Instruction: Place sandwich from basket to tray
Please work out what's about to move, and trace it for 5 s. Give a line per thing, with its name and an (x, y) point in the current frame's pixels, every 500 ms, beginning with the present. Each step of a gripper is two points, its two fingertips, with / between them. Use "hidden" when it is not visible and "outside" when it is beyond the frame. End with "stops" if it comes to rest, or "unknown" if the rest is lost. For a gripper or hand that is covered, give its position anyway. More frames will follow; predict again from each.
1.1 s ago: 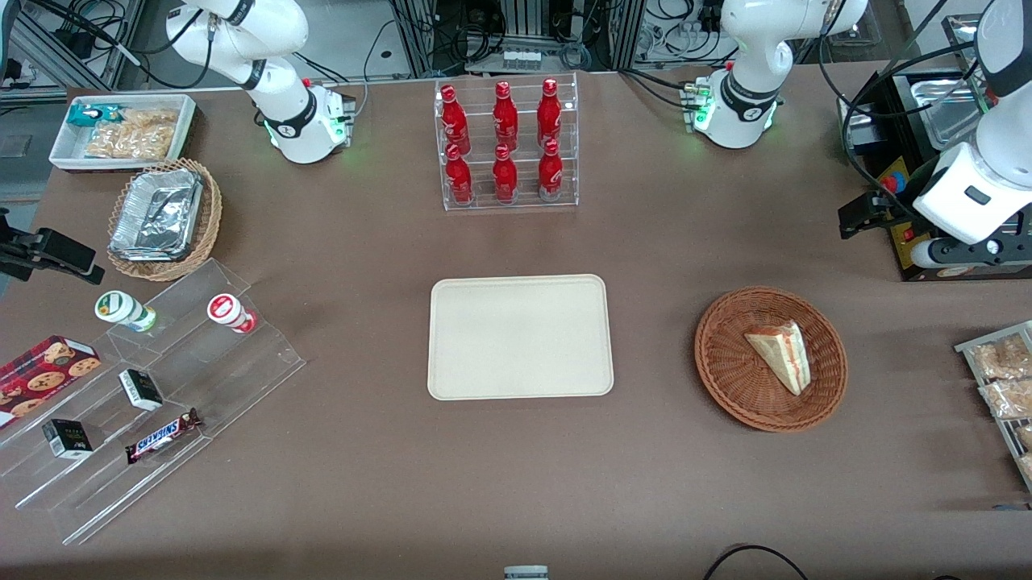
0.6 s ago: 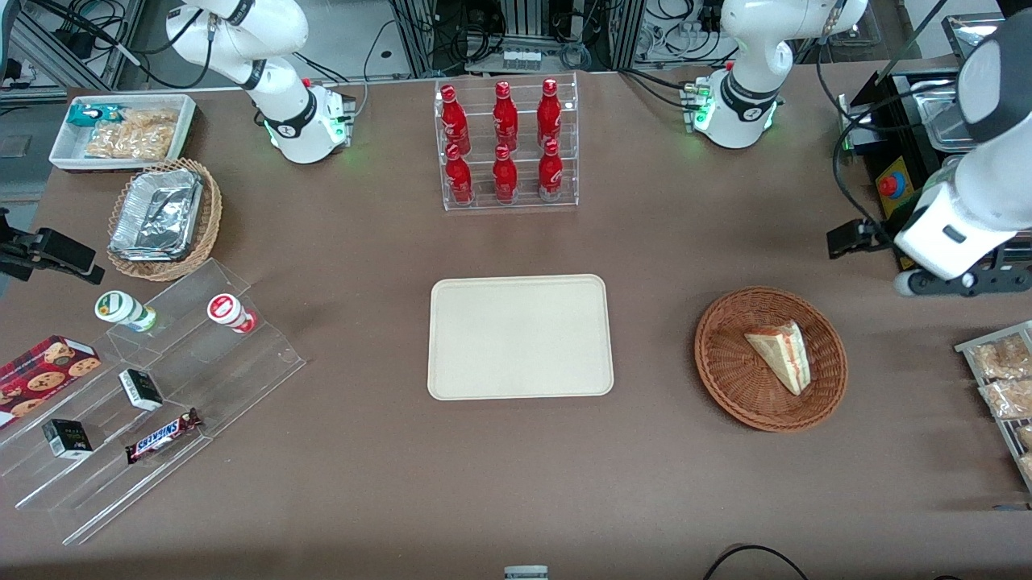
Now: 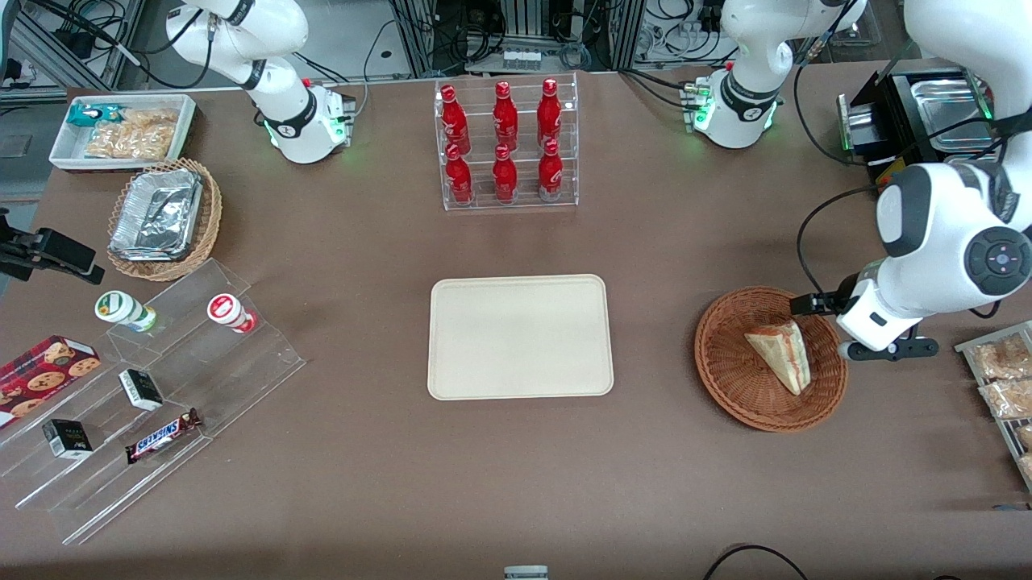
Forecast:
triangular sandwich: (780, 354) (780, 354) (780, 354) (780, 354) (765, 349) (750, 345) (689, 341) (604, 338) (541, 335) (532, 336) (523, 337)
gripper: (796, 310)/(847, 307) (789, 327)/(835, 317) (780, 342)/(815, 319) (771, 357)/(797, 327) (772, 352)/(785, 339) (764, 328)/(772, 326) (675, 318)/(683, 318) (582, 320)/(589, 319) (528, 315)/(535, 314) (519, 318)/(529, 316) (507, 324)/(545, 318)

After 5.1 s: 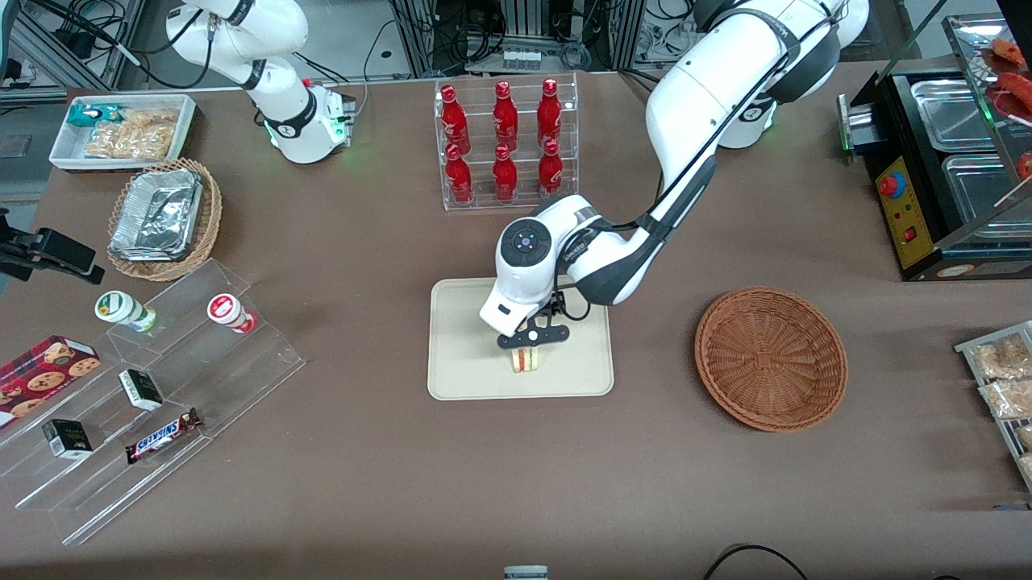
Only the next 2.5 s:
gripper: (505, 324)/(545, 318) (515, 308)/(563, 301) (608, 324)/(658, 309) (672, 304)/(726, 295) (757, 252)/(819, 252) (843, 233)/(909, 236)

